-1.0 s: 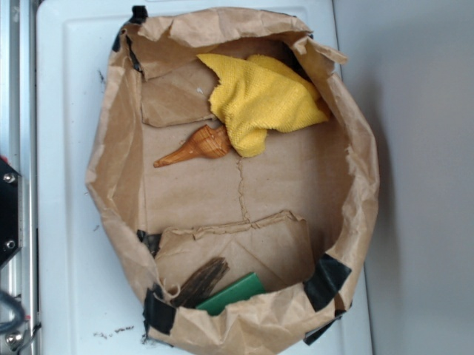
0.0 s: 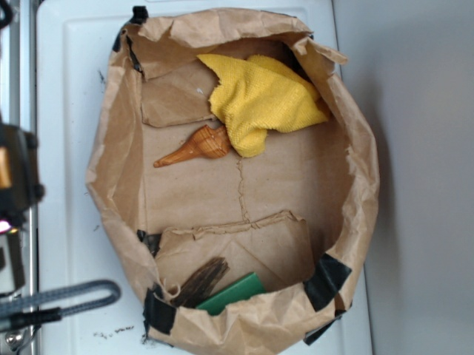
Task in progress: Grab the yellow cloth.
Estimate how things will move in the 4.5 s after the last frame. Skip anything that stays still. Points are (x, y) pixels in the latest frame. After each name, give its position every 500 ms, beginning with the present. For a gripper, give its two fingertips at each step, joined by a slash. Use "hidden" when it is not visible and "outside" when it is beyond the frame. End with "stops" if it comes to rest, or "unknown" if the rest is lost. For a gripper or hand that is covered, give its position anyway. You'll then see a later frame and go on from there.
yellow cloth: (263, 99) (263, 99) (263, 99) (263, 99) (263, 99) (263, 99) (263, 99) (263, 99) (265, 101) (261, 130)
robot gripper: outside outside (56, 203)/(41, 274) (210, 185)/(194, 258) (243, 111)/(222, 182) (256, 81)/(233, 152) (268, 77)/(249, 142) (279, 77)/(264, 130) (269, 98)/(264, 115) (258, 117)/(253, 133)

